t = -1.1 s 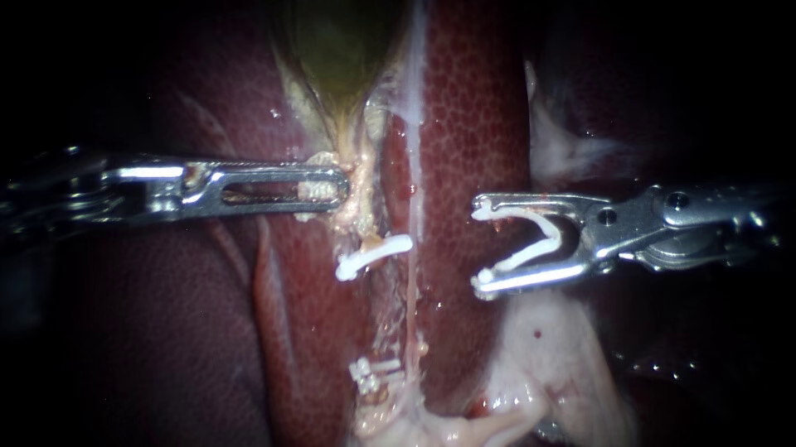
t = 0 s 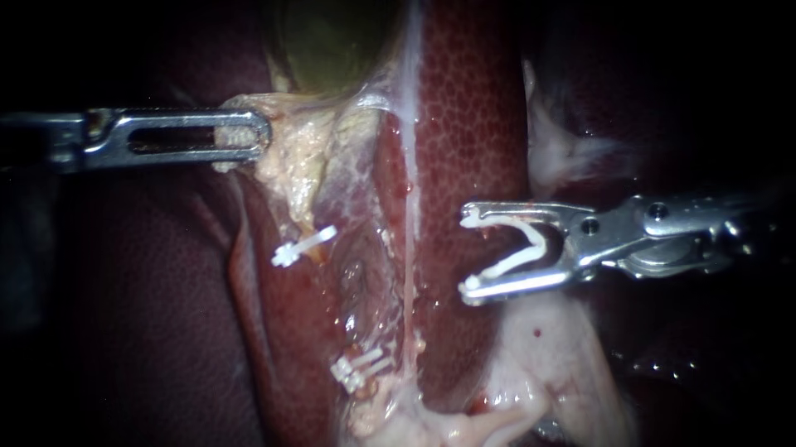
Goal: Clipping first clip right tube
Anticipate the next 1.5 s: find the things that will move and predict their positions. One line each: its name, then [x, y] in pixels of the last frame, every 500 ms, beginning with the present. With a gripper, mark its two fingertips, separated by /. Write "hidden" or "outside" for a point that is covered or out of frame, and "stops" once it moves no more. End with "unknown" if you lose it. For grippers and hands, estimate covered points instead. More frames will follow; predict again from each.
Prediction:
white surgical clip: [504, 251] [471, 285] [425, 320] [405, 337]
right gripper: [463, 210]/[463, 299] [437, 252]/[434, 326] [395, 293]/[392, 355] [373, 324]/[371, 361]

